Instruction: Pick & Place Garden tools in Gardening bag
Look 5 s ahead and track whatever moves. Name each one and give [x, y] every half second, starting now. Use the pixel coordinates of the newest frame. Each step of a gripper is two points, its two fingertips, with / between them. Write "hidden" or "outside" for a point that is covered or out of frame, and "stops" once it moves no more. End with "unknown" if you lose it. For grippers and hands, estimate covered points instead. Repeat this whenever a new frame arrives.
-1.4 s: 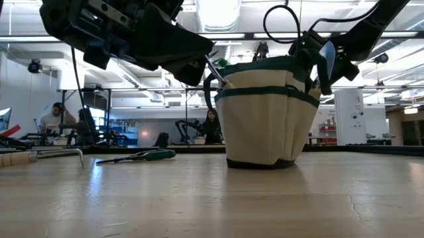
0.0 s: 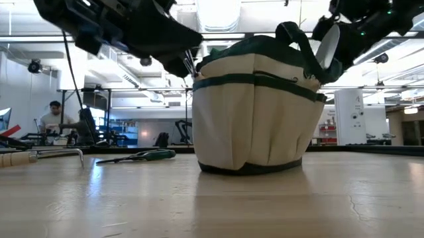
beige and green gardening bag: [257, 106] [257, 106] [257, 106] [257, 106] [258, 107] [257, 112] [256, 115] stops
wooden-handled trowel: [312, 79] [312, 79] [312, 79] [312, 79] [315, 81] [305, 88] [278, 93] [259, 96] stops
robot's left gripper: [198, 41]/[198, 40] [104, 30]/[103, 30] outside outside [181, 35]/[180, 35] [248, 106]/[248, 106] [256, 131]/[256, 131] [244, 139]/[244, 139] [200, 138]/[199, 138] [168, 137]/[168, 137] [170, 61]/[170, 61]
robot's right gripper: [303, 82]/[303, 82] [307, 85]/[307, 85] [307, 86]/[307, 86] [306, 86]/[306, 86] [306, 86]/[306, 86] [308, 90]/[308, 90] [308, 90]/[308, 90] [308, 90]/[308, 90] [308, 90]/[308, 90] [309, 94]/[309, 94] [298, 108]/[298, 108]

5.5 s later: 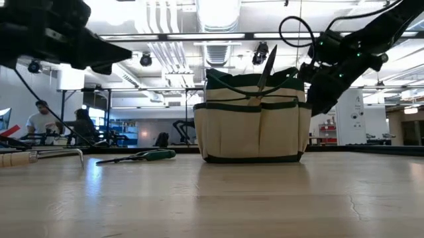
beige and green gardening bag: [253, 117] [253, 117] [253, 117] [253, 117] [251, 117] [247, 116] [244, 116] [242, 116] [242, 116] [239, 115] [235, 113]
wooden-handled trowel: [256, 97] [256, 97] [256, 97] [256, 97] [252, 96] [238, 95] [227, 94] [225, 93] [225, 93] [209, 93] [193, 93]
robot's left gripper: [132, 55]/[131, 55] [120, 71]/[119, 71] stops
robot's right gripper: [295, 121]/[295, 121] [288, 124]/[288, 124] [284, 128]/[284, 128] [282, 124]/[282, 124] [284, 124]/[284, 124] [285, 123]/[285, 123] [282, 120]/[282, 120] [296, 136]/[296, 136] [290, 134]/[290, 134] [286, 147]/[286, 147] [283, 137]/[283, 137]

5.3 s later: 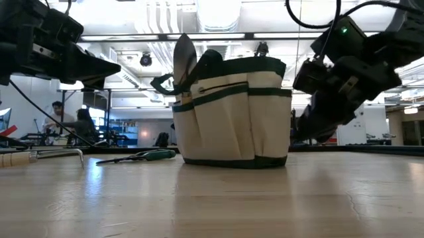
wooden-handled hand rake: [28, 158] [28, 158] [28, 158] [28, 158] [28, 158] [28, 158] [28, 158] [28, 158] [29, 158] [43, 151] [77, 124]
robot's left gripper: [120, 70]/[120, 70] [120, 70]/[120, 70] [120, 69]/[119, 69] [106, 82]/[105, 76] [68, 94]/[66, 74] [47, 111]/[46, 98] [18, 143]/[14, 140] [29, 159]/[25, 160] [31, 166]/[28, 170] [40, 165]/[39, 167] [101, 128]/[101, 128]
robot's right gripper: [293, 139]/[293, 139] [313, 70]/[313, 70] outside outside outside outside outside stops

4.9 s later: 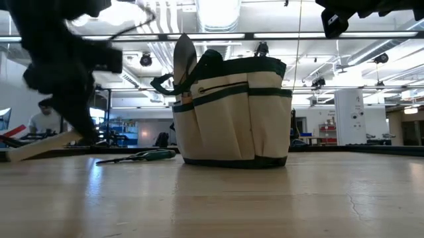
wooden-handled hand rake: [68, 138] [110, 71] [142, 12] [184, 1] [212, 3] [224, 12] [226, 26] [221, 35] [217, 45] [213, 45] [208, 29]
wooden-handled trowel: [187, 93] [187, 93] [187, 93] [187, 93] [187, 93] [187, 93] [187, 93] [185, 95] [182, 96] [180, 97] [178, 98]
robot's left gripper: [90, 139]/[89, 140] [129, 67]/[129, 64] outside outside outside outside [235, 17]/[238, 13] [229, 31]/[233, 29] [231, 37]/[235, 37] [218, 29]/[223, 28] [215, 16]/[220, 13]
robot's right gripper: outside [315, 8]/[315, 8] stops

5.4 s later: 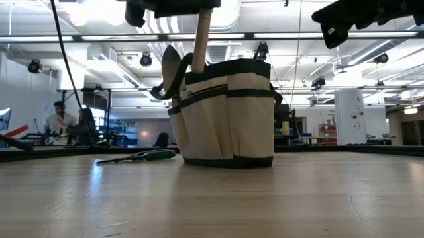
wooden-handled hand rake: [205, 17] [203, 33] [206, 40] [208, 38] [206, 51] [208, 67] [205, 78] [206, 86] [206, 90] stops
robot's left gripper: [213, 7]/[218, 4] [216, 17]/[223, 15] [211, 27]/[218, 26] [214, 27]/[221, 26] [210, 46]/[216, 45] [214, 57]/[220, 56] [210, 68]/[216, 67] [215, 75]/[221, 75] [214, 85]/[219, 86] [213, 83]/[224, 84] [214, 88]/[225, 93]
robot's right gripper: [313, 16]/[313, 16] [297, 45]/[297, 45] [291, 50]/[291, 50] stops

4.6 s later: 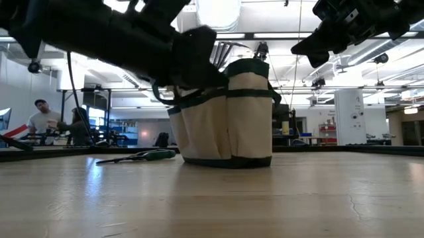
robot's left gripper: [215, 80]/[226, 81] [211, 86]/[222, 91] [201, 59]/[207, 57] [165, 53]/[165, 45] [142, 37]/[147, 30] [128, 80]/[134, 79] [123, 100]/[130, 99] [125, 110]/[131, 110] [143, 133]/[150, 132] [147, 139]/[153, 137] [145, 143]/[151, 141]

